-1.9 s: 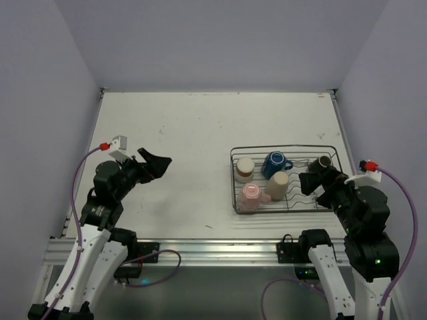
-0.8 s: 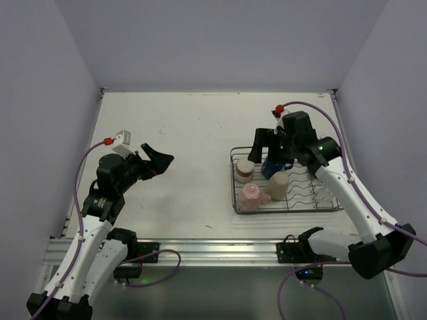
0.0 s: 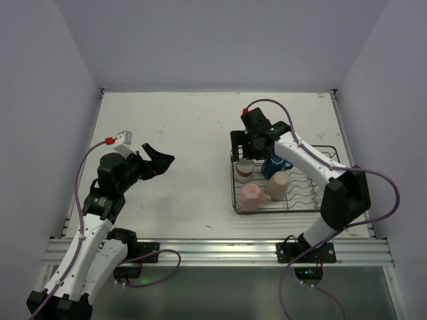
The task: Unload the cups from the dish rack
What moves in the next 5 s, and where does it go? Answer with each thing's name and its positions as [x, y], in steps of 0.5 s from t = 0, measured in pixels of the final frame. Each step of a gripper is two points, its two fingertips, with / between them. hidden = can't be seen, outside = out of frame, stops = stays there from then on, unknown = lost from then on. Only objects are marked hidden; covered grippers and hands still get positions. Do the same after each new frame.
white cup with brown band: [244, 170] [244, 170] [244, 169] [246, 161] [247, 153] [240, 148] [220, 153] [204, 157] [195, 160] [192, 160] [178, 136]
robot's left gripper: [158, 163]/[173, 157] [158, 163]/[174, 158] [159, 163]/[174, 158] [159, 164]/[175, 158] [161, 163]/[175, 158] [186, 165]/[190, 166] [189, 164]/[186, 170] [190, 165]/[186, 172] [188, 163]/[184, 169] [187, 164]/[187, 164] [183, 132]/[183, 133]
robot's right gripper: [234, 160]/[255, 158] [235, 163]/[255, 162] [234, 166]/[254, 164] [238, 167]/[255, 166] [241, 162]/[258, 161] [238, 147]/[254, 145] [218, 156]/[228, 153] [207, 156]/[213, 153] [199, 158]/[203, 157] [195, 159]/[200, 158] [208, 145]/[225, 144]

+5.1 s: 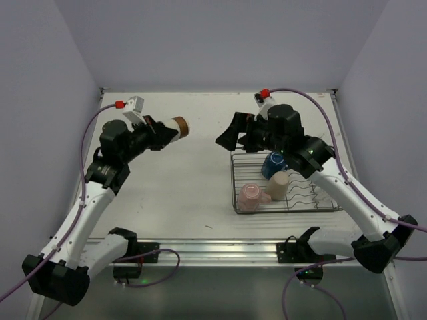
white cup with brown band: [174, 129] [144, 152] [134, 152] stops
beige tumbler: [277, 185] [277, 185] [277, 185] [277, 185] [277, 185] [277, 185] [277, 185] [277, 185] [277, 171] [277, 157] [255, 145]
robot's left gripper: [177, 131]/[177, 131] [152, 151]/[152, 151] [143, 151]/[143, 151] [144, 151]/[144, 151] [139, 150]/[149, 150] [132, 134]/[147, 132] [138, 120]/[155, 118] [144, 123]/[160, 122] [144, 124]/[160, 122] [160, 120]/[174, 120] [195, 138]/[197, 141]
robot's right gripper: [217, 140]/[237, 141] [249, 145]/[273, 147] [250, 141]/[276, 142] [255, 139]/[280, 141] [263, 151]/[288, 155] [266, 159]/[291, 162] [267, 176]/[292, 180] [266, 181]/[289, 185] [267, 182]/[284, 185] [273, 157]/[291, 162] [255, 143]/[270, 145]

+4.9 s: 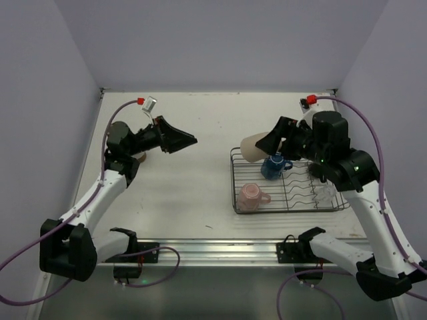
beige tumbler: [258, 147] [231, 133] [214, 131] [209, 129] [187, 113] [164, 138] [159, 146] [161, 147] stops
robot's left gripper: [194, 137]/[197, 140] [203, 138]/[200, 145] [208, 137]/[205, 142] [207, 133]/[207, 133] [192, 116]/[192, 116] [168, 149]/[169, 149] [169, 151]/[170, 151] [167, 150]/[169, 150] [161, 149]/[173, 150] [160, 137]/[174, 137] [162, 126]/[176, 125]
robot's right gripper: [258, 143]/[272, 146] [233, 130]/[242, 132] [218, 129]/[225, 130] [213, 128]/[220, 130] [234, 131]/[254, 133] [252, 152]/[276, 150] [252, 163]/[276, 159] [244, 178]/[267, 169] [250, 189]/[270, 175] [249, 196]/[265, 179] [246, 200]/[261, 183]

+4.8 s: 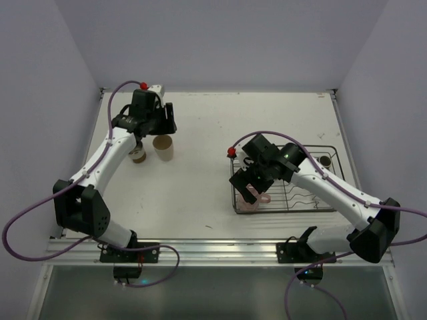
pink mug: [252, 197] [252, 197] [251, 198] [250, 198] [251, 194] [249, 180] [252, 162] [254, 145] [252, 135] [250, 134] [249, 135]
robot's left gripper: [162, 129]/[176, 128] [163, 125]/[177, 124] [164, 125]/[178, 124] [164, 127]/[178, 127] [164, 127]/[178, 126] [163, 120]/[178, 120] [169, 119]/[181, 123] [183, 141]/[188, 150] [200, 164]/[198, 177] [224, 157]/[221, 170] [236, 151]/[234, 163]
robot's right gripper: [246, 200]/[262, 183] [247, 204]/[261, 187] [244, 208]/[257, 191] [243, 210]/[255, 193] [244, 207]/[255, 193] [244, 186]/[259, 173] [246, 166]/[262, 161] [250, 145]/[260, 148] [249, 132]/[251, 139] stops

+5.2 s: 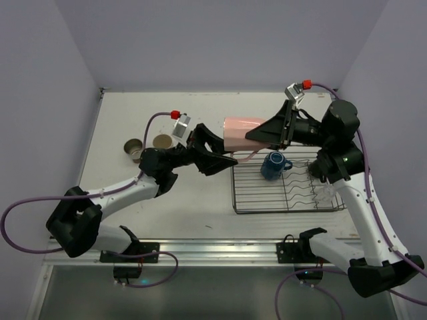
pink mug: [248, 136] [248, 133] [247, 131] [244, 134] [242, 133] [242, 133] [239, 133] [221, 137] [203, 143] [193, 147] [193, 146]
robot's left gripper: [240, 148]/[237, 161] [248, 146]/[246, 156] [249, 149]/[249, 152] [245, 152]/[245, 155] [241, 148]/[241, 156] [240, 149]/[240, 151] [236, 148]/[236, 150] [208, 135]/[209, 137] [194, 151]/[197, 152] [190, 160]/[193, 161] [187, 157]/[190, 157]
robot's right gripper: [246, 135]/[246, 140] [246, 134]/[246, 138] [246, 132]/[247, 134] [244, 135]/[244, 137] [243, 135]/[243, 140] [243, 136]/[242, 138] [242, 141]/[243, 142] [246, 148]/[252, 148] [264, 147]/[285, 149] [267, 149]/[290, 151] [268, 153]/[292, 156]

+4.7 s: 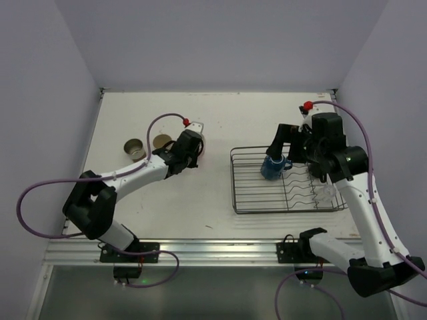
blue mug: [274, 165] [274, 165] [274, 165] [274, 165] [274, 165] [274, 165] [274, 166] [270, 168] [263, 170] [262, 173] [257, 179]
robot's left gripper: [190, 158]/[193, 158] [189, 156]/[191, 157] [188, 156]/[192, 156] [184, 149]/[195, 151] [182, 143]/[194, 145] stops
robot's right gripper: [268, 151]/[291, 153] [270, 154]/[294, 159] [265, 156]/[287, 166] [265, 159]/[288, 167] [263, 159]/[285, 167] [263, 158]/[285, 166] [264, 159]/[285, 166] [263, 160]/[282, 166] [252, 166]/[271, 169] [253, 171]/[272, 169] [248, 179]/[266, 173]

